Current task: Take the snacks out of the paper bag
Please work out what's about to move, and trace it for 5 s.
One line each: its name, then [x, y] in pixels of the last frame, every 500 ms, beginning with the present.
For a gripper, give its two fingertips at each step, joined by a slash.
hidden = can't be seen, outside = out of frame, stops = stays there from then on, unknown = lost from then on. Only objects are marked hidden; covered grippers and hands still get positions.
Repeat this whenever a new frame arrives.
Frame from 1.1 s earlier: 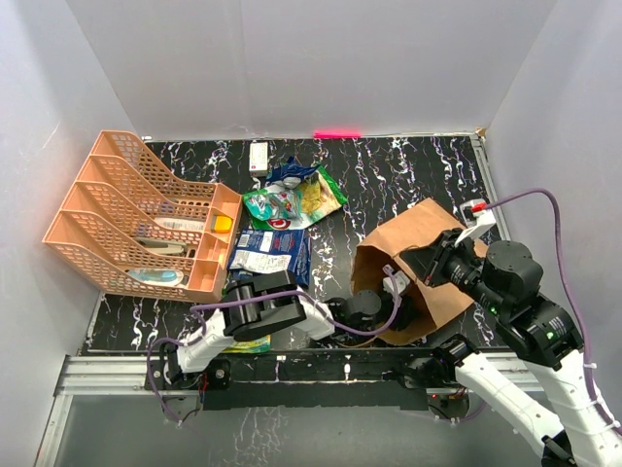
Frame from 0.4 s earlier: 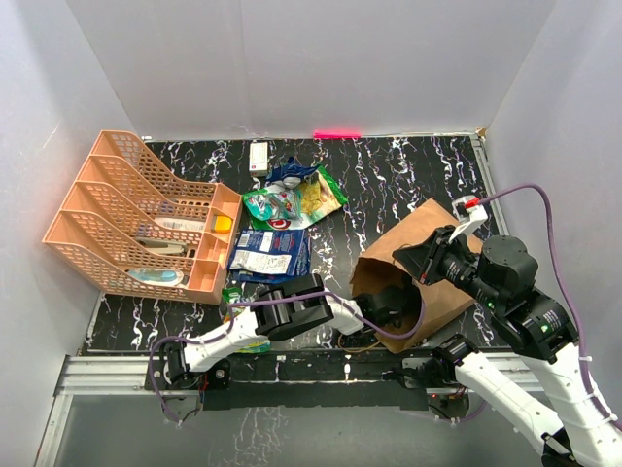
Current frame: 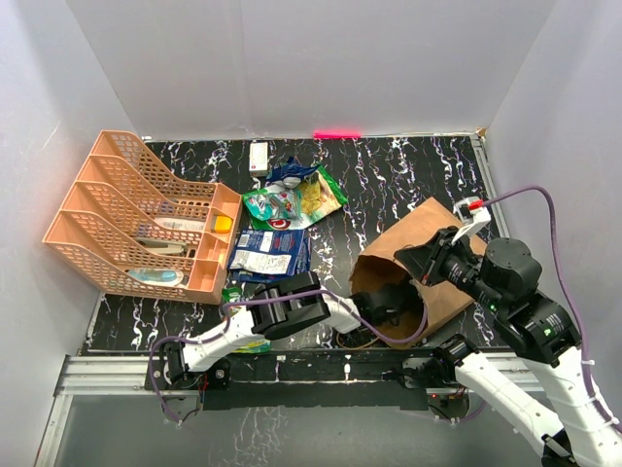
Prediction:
brown paper bag: [415, 272] [417, 275] [419, 275] [418, 275] [421, 272] [420, 275] [420, 277] [414, 275] [412, 275] [412, 275] [391, 273]
small blue candy packet: hidden hidden hidden hidden hidden hidden [390, 299] [353, 288] hidden [250, 287] [250, 287]
robot's left gripper: [428, 278]/[434, 286] [408, 277]/[409, 279] [414, 270]/[428, 290] [428, 267]/[446, 294] [421, 275]/[423, 278] [406, 281]/[408, 284] [379, 306]/[381, 309] [341, 299]/[342, 302] [265, 252]/[270, 254] [256, 254]/[262, 254] [262, 253]/[286, 255]
robot's right gripper: [395, 250]/[395, 250] [402, 252]/[402, 251] [405, 252]/[405, 252] [399, 252]/[400, 252] [406, 253]/[406, 253] [407, 252]/[408, 252] [410, 247]/[411, 247] [414, 242]/[415, 242] [423, 246]/[424, 246] [421, 246]/[421, 245] [375, 234]/[376, 234]

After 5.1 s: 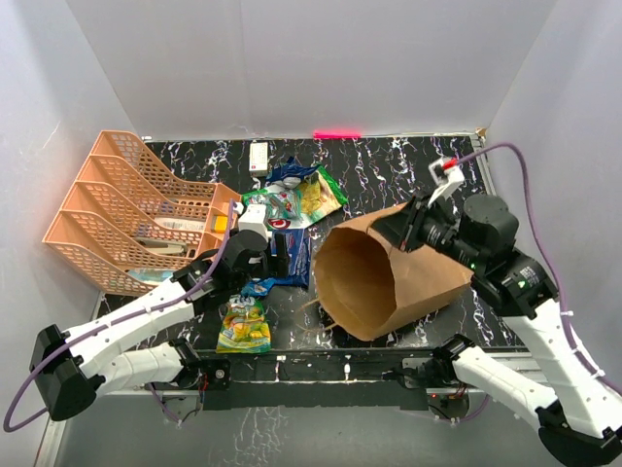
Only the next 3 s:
brown paper bag: [387, 272] [365, 247] [377, 244] [401, 238] [408, 236] stops
robot's left gripper: [262, 253]/[287, 256] [268, 254]/[297, 259] [275, 258]/[305, 264] [275, 243]/[306, 250] [259, 192]/[293, 197] [192, 115]/[236, 126] [122, 118]/[173, 126]
robot's right gripper: [373, 220]/[373, 220] [430, 190]/[431, 190] [470, 208]/[471, 209] [480, 223]/[481, 224] [461, 212]/[481, 218] [486, 187]/[532, 191] [496, 176]/[542, 172]

